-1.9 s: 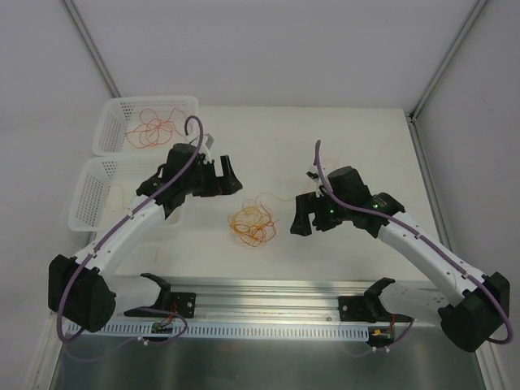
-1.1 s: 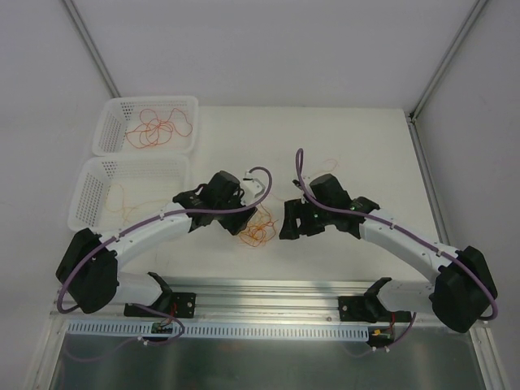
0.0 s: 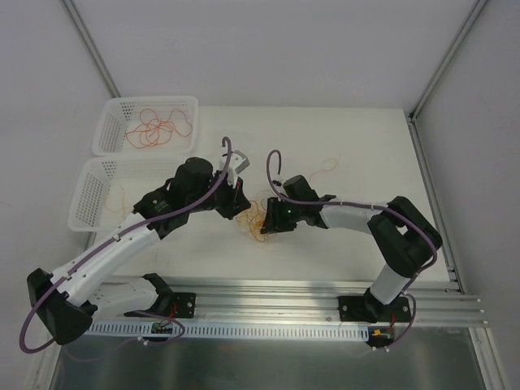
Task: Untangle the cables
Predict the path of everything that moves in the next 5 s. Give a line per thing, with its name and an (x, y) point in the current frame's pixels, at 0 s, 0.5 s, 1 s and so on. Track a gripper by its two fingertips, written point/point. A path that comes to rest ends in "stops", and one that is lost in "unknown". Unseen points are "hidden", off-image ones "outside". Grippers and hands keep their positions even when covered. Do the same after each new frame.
red cable: (257, 219) (264, 197) (259, 182) (249, 201) (248, 205) (250, 200) (258, 183) (195, 215) (189, 211) (218, 181) (224, 124)
thin orange cable: (279, 200) (308, 194) (345, 189) (334, 216) (329, 221) (337, 217) (366, 199) (388, 185) (378, 203) (362, 227) (362, 226)
thin orange cable: (254, 219) (288, 209) (322, 210) (304, 216) (299, 219) (312, 214) (351, 195) (374, 181) (359, 201) (335, 227) (335, 227)
yellow-orange cable: (253, 219) (286, 210) (321, 211) (302, 216) (297, 219) (310, 214) (351, 196) (374, 182) (358, 201) (333, 227) (333, 227)
robot's left gripper: (250, 203)/(251, 204) (217, 164)/(218, 164) (168, 152)/(169, 152) (195, 156)/(196, 157) (207, 170)/(208, 171) (195, 178)/(196, 178) (157, 175)/(159, 175) (140, 178)/(141, 178) (160, 168)/(161, 168) (201, 124)/(202, 124) (197, 58)/(199, 58)
robot's right gripper: (261, 231)/(268, 231) (312, 217)/(312, 217) (364, 209)/(364, 209) (341, 208)/(354, 213) (300, 202)/(323, 202) (288, 216)/(310, 213) (358, 197)/(358, 197) (403, 166)/(403, 166) (354, 205)/(354, 205) (324, 212)/(348, 219) (331, 213)/(357, 216)

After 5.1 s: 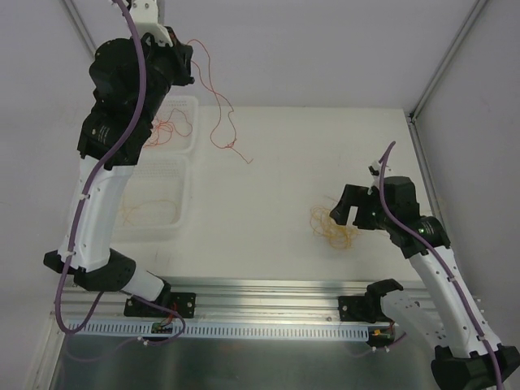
red cable: (218, 110) (168, 90) (153, 97) (160, 130) (156, 130) stops
thin orange cable: (362, 226) (362, 226) (362, 226) (362, 226) (362, 226) (360, 227) (351, 233) (339, 239) (333, 242) (332, 242) (330, 234)
thin orange cable: (335, 227) (335, 227) (335, 227) (335, 227) (335, 227) (330, 227) (306, 226) (298, 227) (295, 227) (293, 226) (278, 218)
yellow-orange cable: (333, 227) (333, 227) (333, 227) (333, 227) (333, 227) (329, 227) (304, 226) (297, 228) (294, 228) (292, 227) (276, 218)
robot's left gripper: (189, 45)/(190, 46) outside (110, 6)/(111, 6) (129, 92)/(152, 86) (148, 116)/(176, 108) (214, 174)/(239, 176) (228, 219)/(252, 220) (246, 216)/(271, 219) (276, 214)/(298, 219) (281, 222)/(290, 224) (262, 211)/(263, 211)
robot's right gripper: (332, 214)/(359, 216) (331, 217)/(357, 219) (329, 219)/(355, 221) (328, 219)/(355, 222) (331, 220)/(358, 224) (335, 226)/(358, 231) (294, 236)/(306, 234) (313, 220)/(328, 221) (323, 249)/(336, 250) (322, 250)/(327, 250) (330, 239)/(330, 239)

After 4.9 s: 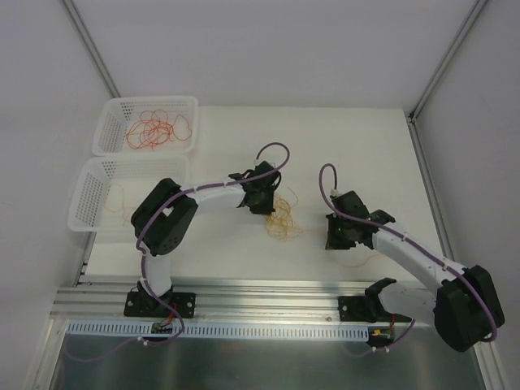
thin orange cable: (325, 241) (363, 190) (365, 167) (334, 188) (311, 212) (294, 231) (275, 213) (236, 175) (174, 165) (132, 188) (119, 199)
thin orange cable: (281, 218) (257, 217) (245, 218) (244, 222) (241, 222) stops
yellow-orange cable: (279, 219) (255, 217) (243, 218) (241, 222) (238, 222) (237, 221) stops
robot's left gripper: (269, 213)/(270, 213) (230, 214)/(231, 214) (227, 219)/(228, 219) (227, 211)/(250, 212) (247, 191)/(270, 204) (278, 202)/(287, 211) (275, 193)/(276, 194) (213, 129)/(214, 129) (125, 125)/(126, 124) (99, 169)/(108, 165) (110, 173)/(142, 159)
robot's right gripper: (328, 246)/(328, 246) (385, 174)/(385, 174) (387, 138)/(387, 138) (352, 162)/(352, 162) (317, 197)/(317, 197) (297, 211)/(297, 211) (294, 217)/(305, 208) (308, 219)/(330, 204) (311, 221)/(335, 208) (308, 226)/(331, 214) (288, 226)/(309, 219)

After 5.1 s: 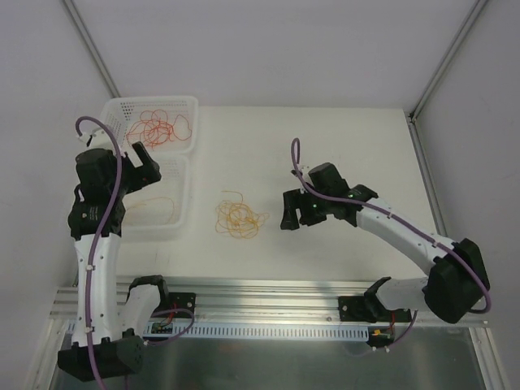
thin orange cable: (240, 219) (238, 218) (236, 217) (237, 218) (234, 220) (250, 224) (254, 225) (260, 224) (293, 199) (389, 146) (328, 178)
yellow-orange cable: (237, 218) (236, 217) (233, 217) (233, 218) (231, 220) (247, 228) (251, 229) (250, 228) (238, 215) (218, 221) (224, 227)
robot's left gripper: (127, 175)/(158, 164) (186, 202)/(212, 202) (204, 216)/(230, 219) (217, 221)/(244, 223) (240, 227)/(242, 227) (253, 230)/(254, 231) (256, 230)/(256, 230) (256, 226)/(257, 226) (219, 210)/(220, 210) (215, 223)/(216, 223) (220, 213)/(247, 215)
robot's right gripper: (282, 226)/(300, 221) (263, 219)/(271, 219) (255, 219)/(257, 219) (271, 225)/(271, 225) (277, 222)/(286, 221) (272, 221)/(284, 221) (264, 221)/(274, 222) (267, 225)/(267, 225) (342, 186)/(342, 186) (398, 149)/(398, 149) (361, 167)/(361, 167)

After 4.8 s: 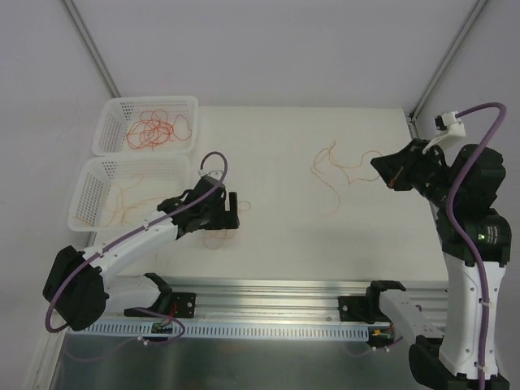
thin orange cable: (337, 169) (309, 196) (297, 217) (294, 224) (293, 227) (262, 200) (167, 195) (143, 203) (135, 200) stops
yellow-orange cable: (221, 225) (229, 231) (229, 230) (229, 230) (229, 230) (230, 229) (230, 226) (230, 225) (231, 226) (239, 229) (247, 233)
robot's left gripper: (215, 223)/(238, 222) (230, 202)/(255, 213) (258, 199)/(274, 229) (283, 213)/(288, 248) (290, 235)/(290, 236) (276, 209)/(276, 209) (173, 151)/(174, 151) (125, 170)/(156, 162) (191, 185)/(219, 190) (223, 205)/(237, 216) (236, 213)/(237, 214)
robot's right gripper: (374, 159)/(374, 159) (340, 185)/(340, 185) (314, 205)/(314, 205) (304, 211)/(304, 211) (303, 210)/(303, 210) (308, 211)/(328, 198) (311, 212)/(335, 200) (305, 214)/(327, 203) (289, 218)/(311, 212) (279, 223)/(301, 219) (274, 226)/(295, 224)

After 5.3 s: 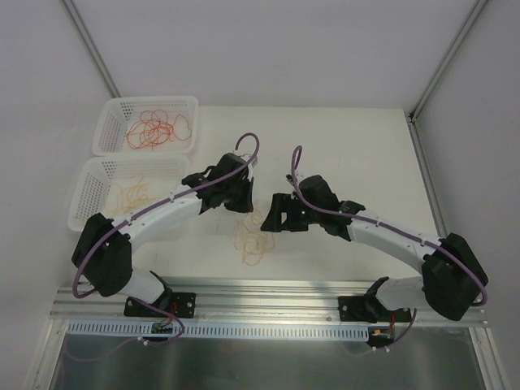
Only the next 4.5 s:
yellow-orange cable: (253, 236) (253, 233) (259, 228) (284, 231) (308, 234) (329, 237) (328, 234) (314, 210) (304, 202) (295, 213)
robot's left gripper: (251, 209)/(252, 209) (250, 206)/(251, 206) (230, 196)/(231, 196) (219, 188)/(220, 188) (218, 195)/(220, 195) (242, 216)/(264, 222) (254, 219)/(277, 226) (254, 216)/(275, 226) (261, 204)/(280, 215) (278, 207)/(293, 212)
robot's right gripper: (262, 228)/(280, 227) (262, 233)/(274, 233) (276, 237)/(276, 237) (334, 193)/(334, 193) (329, 227)/(339, 229) (349, 222)/(362, 227) (349, 233)/(349, 233) (338, 176)/(338, 176) (313, 193)/(313, 193) (305, 196)/(305, 196)

